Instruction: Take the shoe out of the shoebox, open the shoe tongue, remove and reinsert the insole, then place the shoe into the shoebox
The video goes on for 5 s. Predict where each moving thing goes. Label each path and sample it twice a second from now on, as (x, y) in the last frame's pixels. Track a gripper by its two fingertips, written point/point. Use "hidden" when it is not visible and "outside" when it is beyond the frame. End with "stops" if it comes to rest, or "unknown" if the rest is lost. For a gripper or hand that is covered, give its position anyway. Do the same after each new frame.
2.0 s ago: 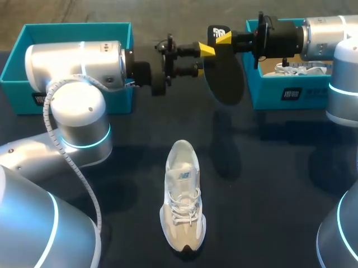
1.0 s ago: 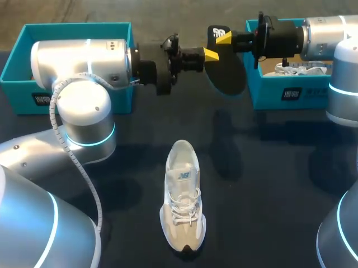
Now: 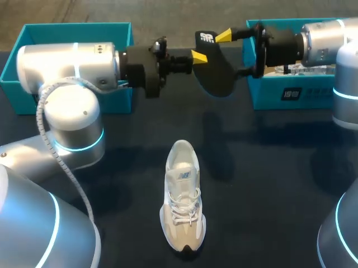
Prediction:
black and blue insole: (213, 65) (186, 77) (160, 87) (147, 91) (141, 92) (138, 93) (139, 93) (139, 93) (142, 95) (147, 102) (153, 108)
robot's left gripper: (206, 60)/(206, 62) (179, 73)/(179, 75) (154, 84)/(154, 86) (130, 84)/(130, 86) (132, 95)/(131, 98) (127, 86)/(127, 88) (126, 77)/(126, 79) (129, 82)/(128, 82) (137, 87)/(136, 86) (143, 96)/(143, 94) (149, 101)/(148, 99)
robot's right gripper: (215, 42)/(217, 69) (210, 55)/(213, 83) (211, 59)/(212, 86) stops

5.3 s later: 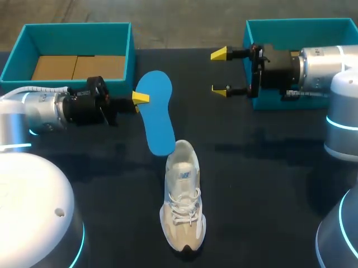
robot's right gripper: (211, 59)/(212, 86) (199, 44)/(210, 73) (179, 22)/(202, 52) (160, 23)/(194, 46) (140, 40)/(180, 51) (133, 50)/(174, 52) (116, 58)/(157, 60) (115, 43)/(156, 51) (138, 42)/(177, 57) (148, 49)/(181, 70) (156, 57)/(183, 81)

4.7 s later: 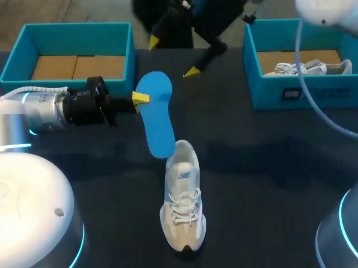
black and blue insole: (156, 113) (156, 113) (156, 114) (156, 114) (156, 110) (151, 97) (147, 83) (144, 77) (142, 72) (137, 69) (139, 83)
robot's left gripper: (149, 100)/(148, 99) (149, 100)/(148, 99) (149, 100)/(148, 99) (149, 100)/(148, 99) (149, 100)/(148, 99) (145, 86)/(144, 85) (141, 81)/(140, 81) (138, 80)/(138, 81) (138, 79)/(138, 81) (132, 72)/(132, 74) (133, 81)/(133, 84)
robot's right gripper: (151, 50)/(182, 73) (161, 59)/(185, 84) (170, 72)/(186, 98) (175, 80)/(185, 107) (179, 83)/(187, 109) stops

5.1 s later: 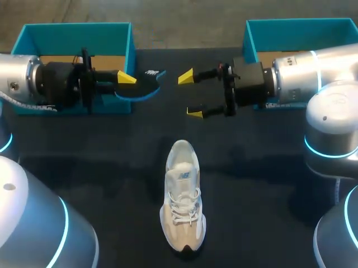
black and blue insole: (140, 87) (143, 90) (146, 92) (153, 93) (159, 94) (162, 94) (164, 94) stops
robot's left gripper: (135, 83)/(135, 85) (137, 85)/(137, 87) (138, 88)/(138, 90) (144, 89)/(144, 91) (154, 91)/(154, 92) (156, 91)/(156, 92) (158, 90)/(158, 92) (161, 90)/(161, 91) (162, 89)/(162, 90) (161, 90)/(161, 92) (160, 91)/(160, 93)
robot's right gripper: (179, 83)/(187, 109) (179, 83)/(187, 109) (179, 83)/(187, 109) (179, 83)/(187, 109) (178, 82)/(185, 107) (177, 82)/(182, 106) (174, 87)/(177, 102) (170, 94)/(172, 105) (168, 93)/(170, 102) (168, 96)/(170, 103) (168, 99)/(169, 105)

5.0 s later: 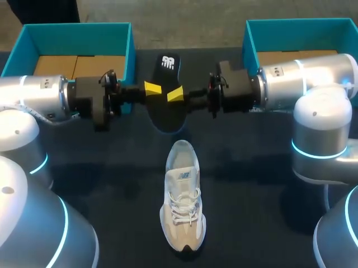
black and blue insole: (166, 94) (166, 96) (166, 98) (167, 100) (170, 101) (174, 100) (178, 100) (181, 100) stops
robot's left gripper: (160, 91)/(160, 93) (160, 93)/(160, 94) (160, 95)/(160, 96) (159, 91)/(158, 107) (135, 96)/(131, 118) (129, 94)/(124, 117) (141, 108)/(130, 137) (132, 123)/(119, 155) (135, 124)/(119, 156) (138, 135)/(126, 165) (143, 136)/(132, 165)
robot's right gripper: (168, 99)/(169, 105) (168, 102)/(168, 104) (167, 104)/(168, 105) (168, 105)/(168, 106) (174, 107)/(174, 108) (178, 108)/(178, 108) (182, 110)/(182, 110) (190, 110)/(190, 111) (189, 110)/(189, 110) (186, 115)/(186, 115) (183, 114)/(183, 114)

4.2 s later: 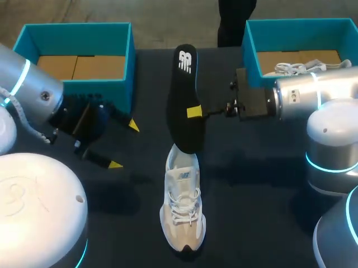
black and blue insole: (185, 100) (183, 101) (181, 101) (178, 101) (176, 105) (173, 108) (171, 117) (171, 126) (170, 126) (169, 118) (176, 116)
robot's left gripper: (135, 133)/(121, 164) (140, 136)/(128, 166) (143, 137)/(132, 165) (146, 146)/(137, 174) (149, 151)/(141, 179) stops
robot's right gripper: (187, 114)/(188, 114) (185, 114)/(185, 114) (183, 114)/(183, 114) (180, 119)/(180, 118) (177, 122)/(177, 121) (176, 124)/(176, 123) (173, 133)/(173, 133) (172, 141)/(172, 140) (170, 144)/(170, 144) (169, 134)/(170, 134) (176, 130)/(176, 130)

